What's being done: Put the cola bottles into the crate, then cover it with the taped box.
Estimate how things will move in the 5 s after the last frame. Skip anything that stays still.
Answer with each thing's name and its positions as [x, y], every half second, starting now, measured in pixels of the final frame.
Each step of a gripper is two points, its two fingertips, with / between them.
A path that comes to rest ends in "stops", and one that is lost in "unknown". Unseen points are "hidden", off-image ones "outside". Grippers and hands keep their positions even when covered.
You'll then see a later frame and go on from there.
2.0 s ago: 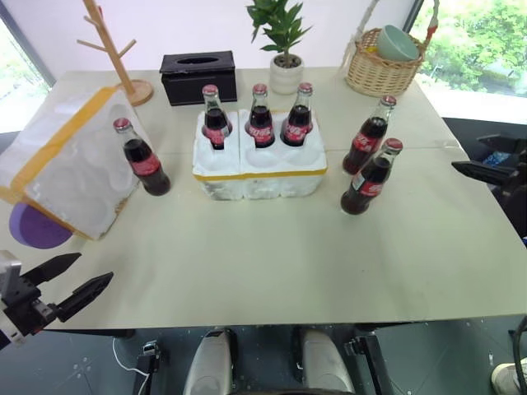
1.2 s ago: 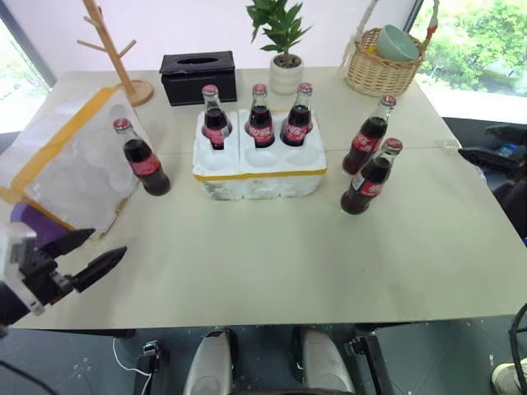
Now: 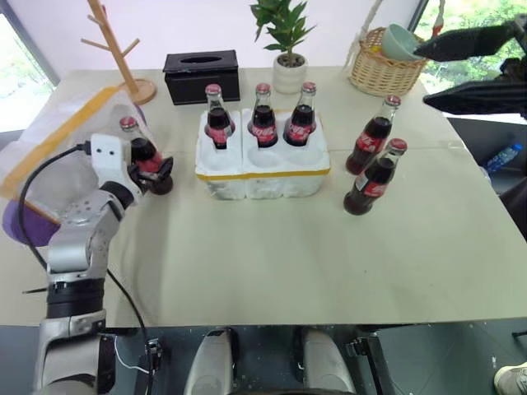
glass cola bottle: [148, 159] [151, 160] [171, 102] [218, 121] [217, 149] stops
glass cola bottle: [370, 179] [370, 179] [370, 179] [370, 179] [370, 179] [370, 179] [370, 179] [370, 179] [375, 167] [302, 91] [271, 135]
left gripper: [137, 160]/[172, 158] [143, 155]/[170, 156] [180, 95]/[203, 111] [222, 115]/[240, 130] [228, 121]/[250, 141] [210, 82]/[215, 123] [230, 111]/[237, 150] [250, 141]/[260, 177] [245, 156]/[258, 191] [214, 153]/[234, 187] [214, 153]/[236, 186]
right gripper: [413, 52]/[422, 100] [413, 53]/[417, 98] [408, 77]/[408, 121] [409, 78]/[408, 119] [413, 90]/[403, 128] [491, 140]/[468, 163] [445, 154]/[421, 172] [399, 168]/[374, 180] [375, 165]/[350, 174] [300, 93]/[277, 109] [273, 138]/[252, 151]

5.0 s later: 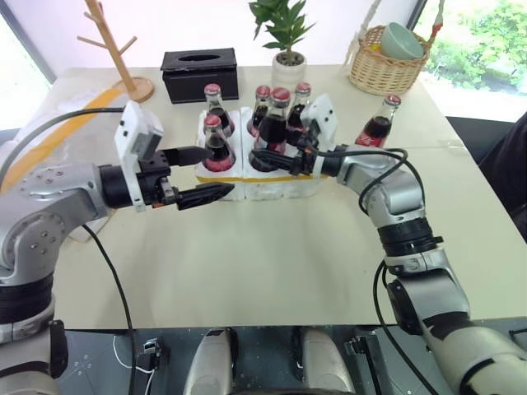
glass cola bottle: [271, 135] [265, 145] stops
glass cola bottle: [368, 138] [368, 138] [368, 138] [368, 138] [368, 138] [344, 135] [315, 130] [305, 143] stops
left gripper: [214, 153]/[236, 186] [218, 152]/[238, 185] [222, 153]/[241, 185] [231, 152]/[250, 185] [237, 148]/[256, 183] [234, 150]/[253, 182] [231, 151]/[250, 183] [193, 145]/[215, 179] [137, 137]/[163, 173] outside [7, 211]/[26, 235]
right gripper: [273, 138]/[252, 151] [274, 136]/[255, 158] [366, 138]/[336, 152] [391, 135]/[361, 144] [375, 132]/[351, 142] [345, 133]/[324, 145] [311, 133]/[293, 148] [327, 127]/[308, 151] [361, 103]/[348, 135] [368, 80]/[369, 123] [375, 63]/[376, 109]

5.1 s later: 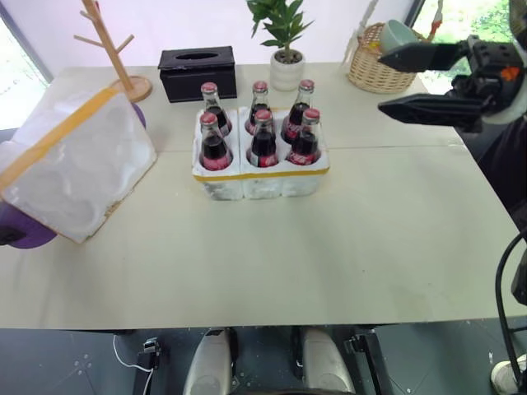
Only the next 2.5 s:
white foam box with yellow tape: [74, 160] [76, 160] [96, 114] [200, 39] [253, 84] [261, 109]
left gripper: [7, 211]/[26, 235] [29, 210]/[43, 222] [39, 160]/[52, 171] [114, 59]/[126, 69] [163, 78]/[172, 86] [178, 102]/[184, 109]
right gripper: [377, 60]/[377, 106] [378, 67]/[377, 114] [379, 83]/[374, 125] [393, 93]/[381, 127] [408, 97]/[392, 128] [405, 101]/[388, 132]

